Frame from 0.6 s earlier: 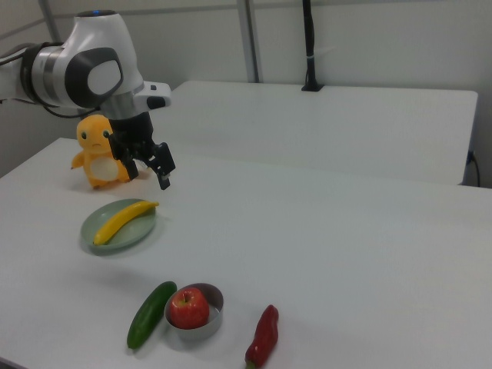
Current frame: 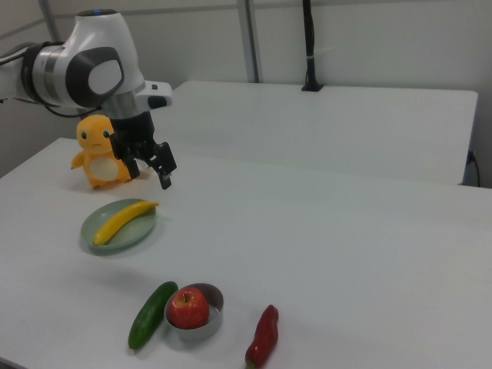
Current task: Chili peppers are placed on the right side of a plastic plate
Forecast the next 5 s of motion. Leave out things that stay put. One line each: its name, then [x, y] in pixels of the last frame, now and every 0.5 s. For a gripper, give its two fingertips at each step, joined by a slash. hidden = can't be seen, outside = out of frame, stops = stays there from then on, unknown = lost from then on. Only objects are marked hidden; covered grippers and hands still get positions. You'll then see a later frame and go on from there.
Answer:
red chili pepper: [262, 339] [262, 339] [262, 339] [262, 339] [262, 339] [262, 339] [262, 339] [261, 338] [260, 337] [260, 335] [245, 293]
gripper: [165, 187]/[137, 178] [177, 188]/[148, 179] [210, 196]/[180, 184] [240, 231]/[208, 219] [275, 280]/[234, 271] [307, 325]/[264, 318] [307, 332]/[265, 325] [293, 333]/[251, 328] [280, 346]/[246, 338] [275, 336]/[261, 333] [289, 284]/[276, 279]

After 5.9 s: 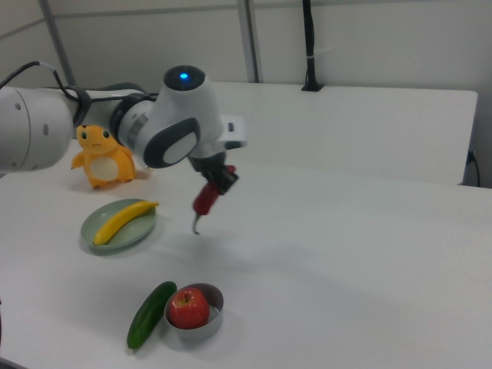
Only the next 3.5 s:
red chili pepper: [211, 194] [182, 206] [159, 219] [158, 234] stops
gripper: [223, 193]/[213, 187] [180, 198]/[170, 192] [170, 217]/[161, 211] [171, 227]/[151, 214] [182, 213]/[155, 199] [180, 187]/[149, 176] [178, 193]/[147, 188] [180, 198]/[149, 192]

